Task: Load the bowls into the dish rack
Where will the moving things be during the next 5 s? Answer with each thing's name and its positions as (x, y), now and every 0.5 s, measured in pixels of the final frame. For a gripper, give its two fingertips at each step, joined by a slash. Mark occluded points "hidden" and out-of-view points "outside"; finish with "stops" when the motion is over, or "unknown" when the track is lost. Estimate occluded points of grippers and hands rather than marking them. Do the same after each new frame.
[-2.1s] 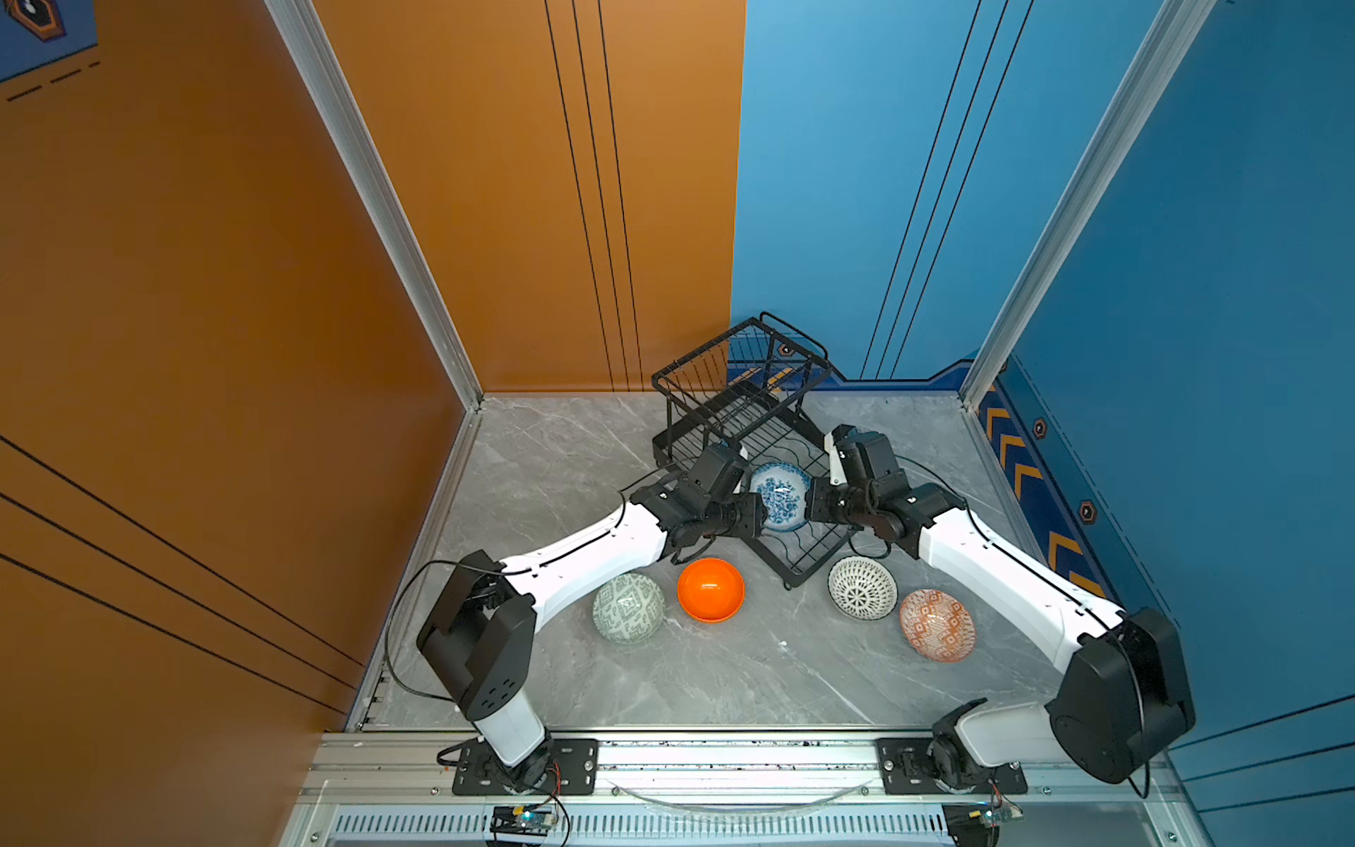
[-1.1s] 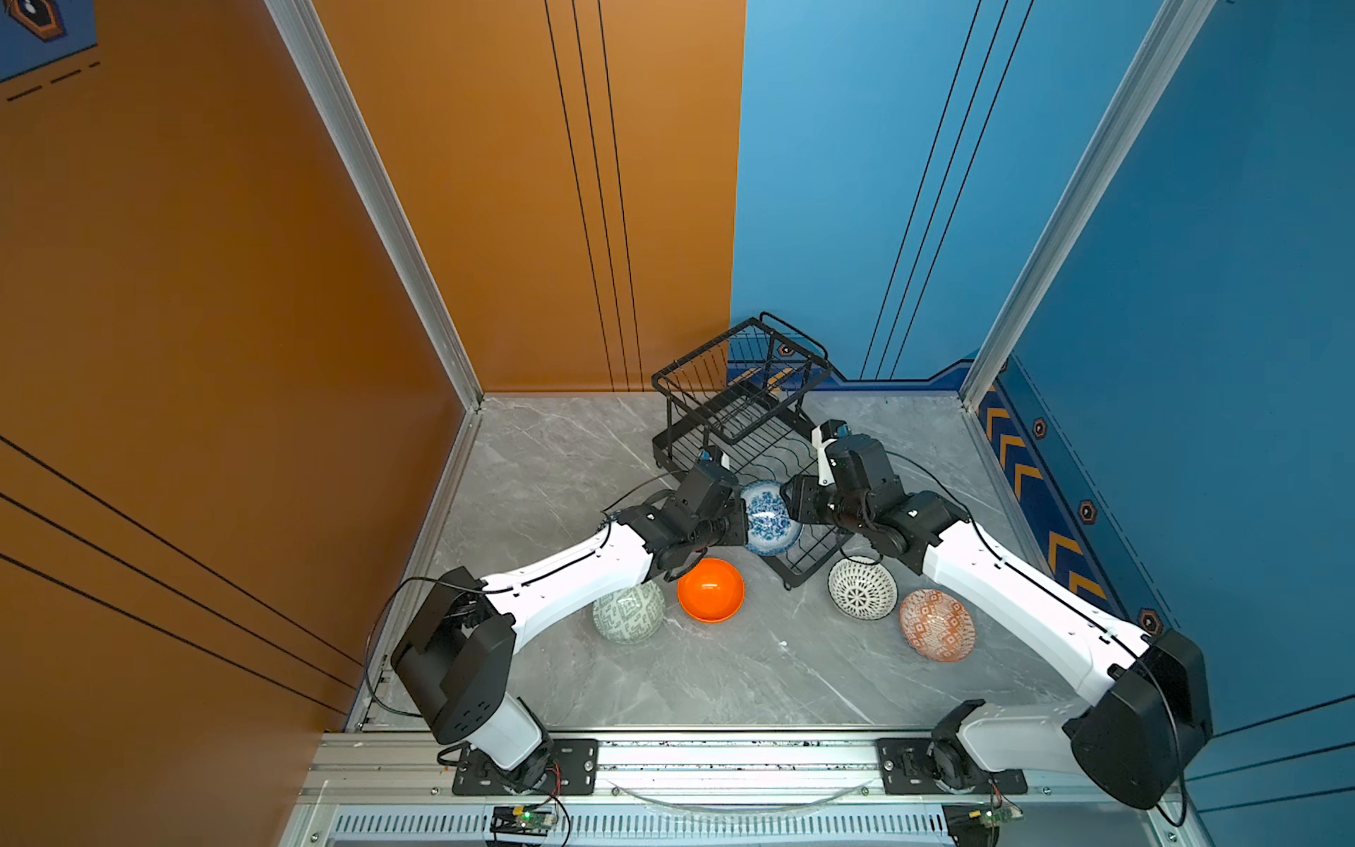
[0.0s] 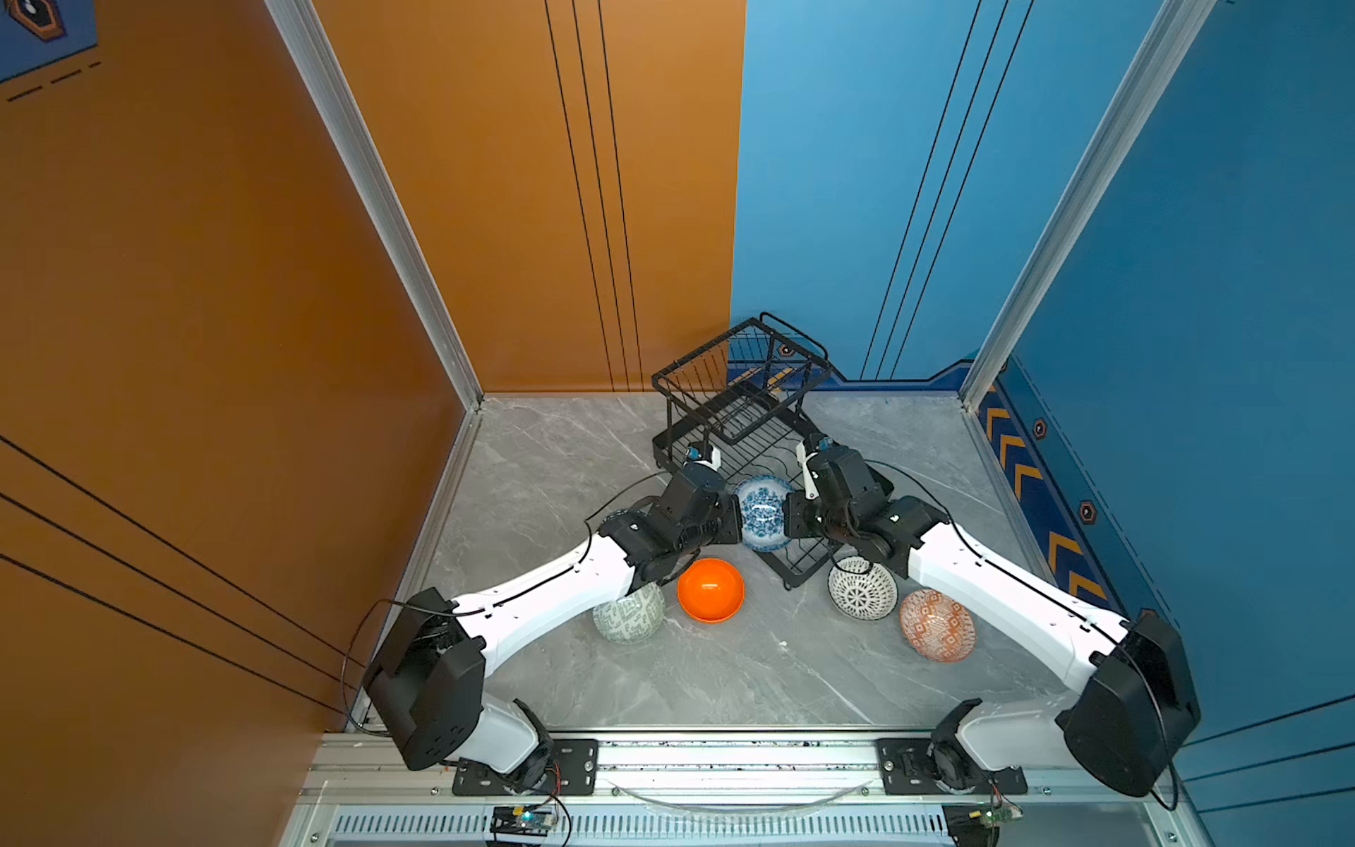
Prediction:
blue and white floral bowl: (762, 512) (786, 505) (801, 484) hidden hidden hidden hidden (812, 456) (806, 455) (800, 445) hidden
robot's left gripper: (733, 507)/(737, 507) (706, 503)/(744, 499) (674, 504)/(723, 495) (655, 502)/(702, 490) (651, 500)/(697, 487) (651, 501)/(697, 489) (651, 502)/(697, 489) (663, 504)/(710, 493) (669, 506)/(716, 495) (661, 501)/(708, 490) (656, 499)/(703, 486)
robot's right gripper: (785, 506)/(789, 506) (815, 500)/(819, 500) (835, 469)/(839, 468) (827, 437)/(830, 436) (824, 434)/(827, 433) (824, 441)/(827, 439) (828, 443)/(831, 442) (846, 449)/(850, 449) (834, 455)/(838, 455) (824, 430)/(827, 429) (816, 424)/(819, 423)

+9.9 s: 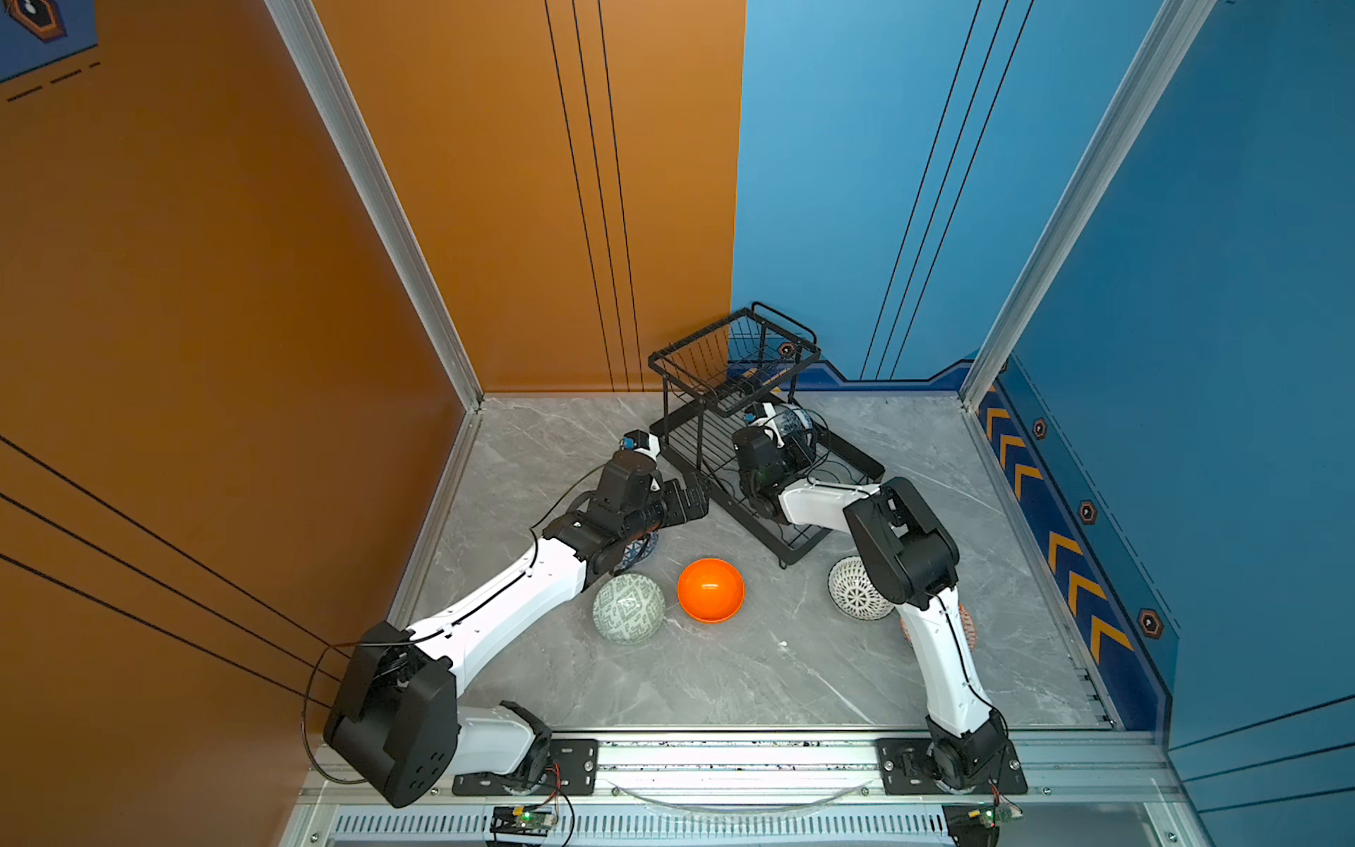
blue and white floral bowl: (792, 428) (788, 428) (788, 428) (787, 428) (784, 428) (783, 428) (782, 428) (780, 428) (784, 437) (787, 452) (789, 457)
black wire dish rack: (762, 434) (762, 434) (762, 434) (761, 434) (758, 434) (758, 434) (754, 435) (749, 436) (751, 446) (757, 461) (760, 465)
robot's left gripper: (664, 496)/(710, 485) (655, 455)/(702, 442) (663, 419)/(709, 405) (655, 411)/(701, 395) (652, 410)/(698, 394) (652, 415)/(697, 399) (646, 415)/(691, 399) stops
robot's right gripper: (804, 437)/(815, 431) (814, 436)/(856, 424) (825, 396)/(882, 404) (781, 378)/(817, 405) (765, 355)/(793, 386) (754, 348)/(773, 376) (750, 359)/(757, 373) (740, 366)/(748, 381) (744, 380)/(753, 394) (751, 390)/(759, 404) (758, 396)/(766, 411)

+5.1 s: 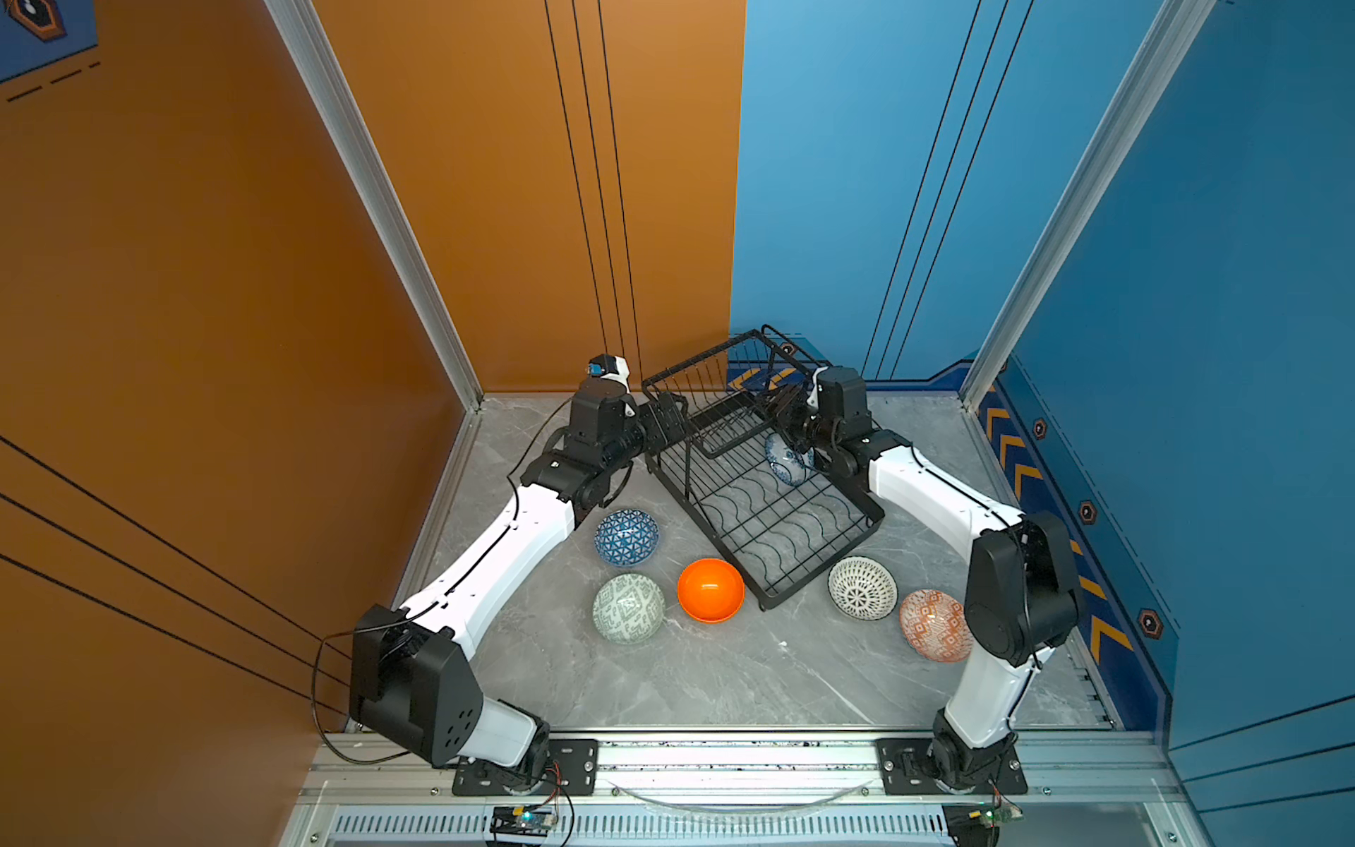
plain orange bowl: (709, 589) (709, 589) (709, 589) (709, 589) (709, 589) (711, 589) (713, 591) (712, 589) (710, 586) (721, 556) (741, 508)
robot's left gripper: (640, 418)/(686, 401) (627, 434)/(673, 416) (636, 528)/(684, 514) (672, 574)/(722, 583) (679, 571)/(712, 580) (681, 573)/(702, 579) (685, 574)/(695, 577) (685, 575)/(691, 576) (684, 577)/(687, 578) (673, 563)/(675, 563) (702, 508)/(704, 508)
robot's right gripper: (757, 396)/(772, 417) (770, 381)/(801, 412) (807, 440)/(854, 458) (818, 487)/(868, 499) (815, 500)/(865, 510) (801, 513)/(847, 518) (802, 514)/(848, 519) (806, 516)/(852, 521) (806, 513)/(851, 519) (800, 514)/(844, 520) (783, 508)/(823, 508)

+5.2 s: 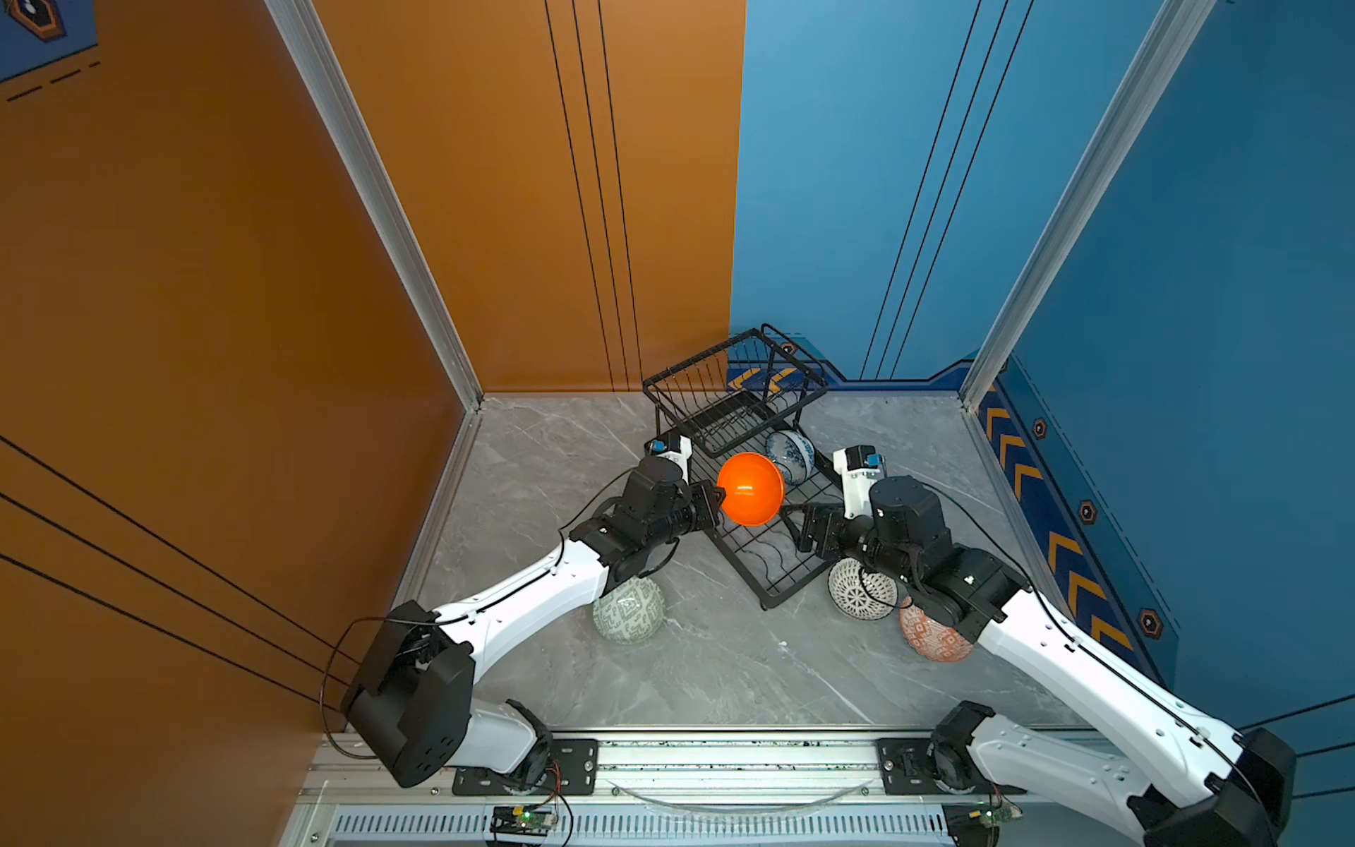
plain orange bowl: (749, 489) (772, 487) (781, 489) (791, 495) (799, 497) (785, 487) (781, 478) (781, 469) stops
robot's left gripper: (723, 494)/(725, 493) (746, 491)/(748, 490) (754, 494)/(756, 494) (755, 492)/(765, 490) (724, 509)/(767, 498) (685, 515)/(728, 504) (656, 518)/(699, 505) (641, 516)/(684, 501) stops
robot's right gripper: (781, 511)/(819, 509) (793, 498)/(820, 499) (804, 500)/(813, 502) (815, 503)/(820, 504) (831, 502)/(835, 503) (818, 491)/(821, 491) (815, 489)/(818, 489) (807, 480)/(810, 481) (798, 474)/(801, 475) stops

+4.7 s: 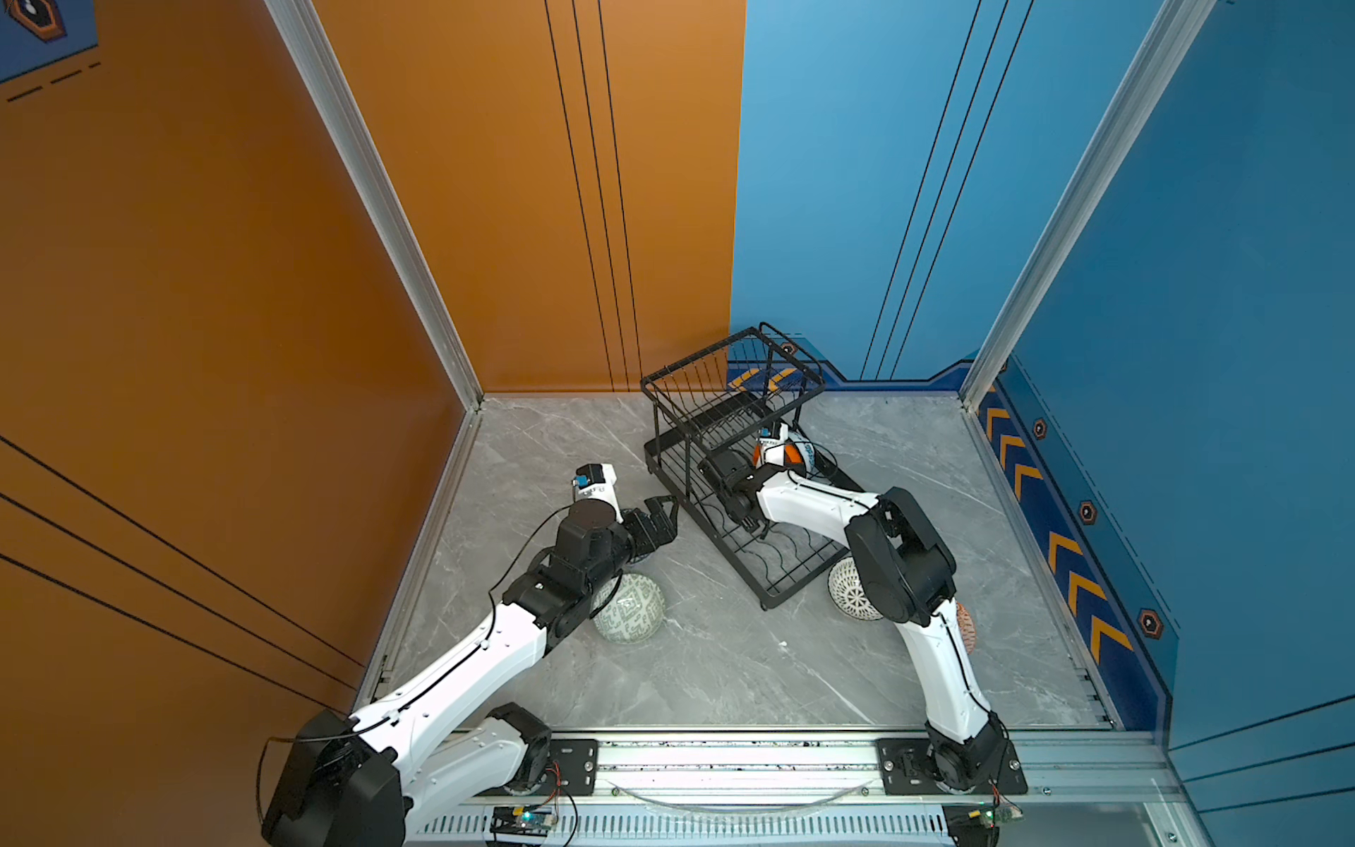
dark blue patterned bowl: hidden (627, 538) (627, 538) (627, 538) (627, 538) (627, 538) (627, 538) (627, 538) (629, 534) (616, 523) (620, 468)
robot's left gripper: (634, 515)/(676, 499) (632, 510)/(674, 495) (631, 511)/(673, 496) (632, 512)/(674, 497) (625, 522)/(668, 505) (595, 531)/(638, 508) (581, 543)/(625, 519) (598, 545)/(614, 536) (602, 544)/(605, 543) (592, 537)/(594, 535) (603, 483)/(605, 481)
robot's right gripper: (800, 466)/(802, 467) (789, 471)/(791, 471) (783, 480)/(790, 480) (783, 483)/(796, 483) (781, 491)/(822, 493) (800, 486)/(856, 493) (798, 478)/(853, 482) (763, 494)/(814, 489) (761, 494)/(811, 490) (728, 508)/(777, 503) (697, 458)/(745, 461)

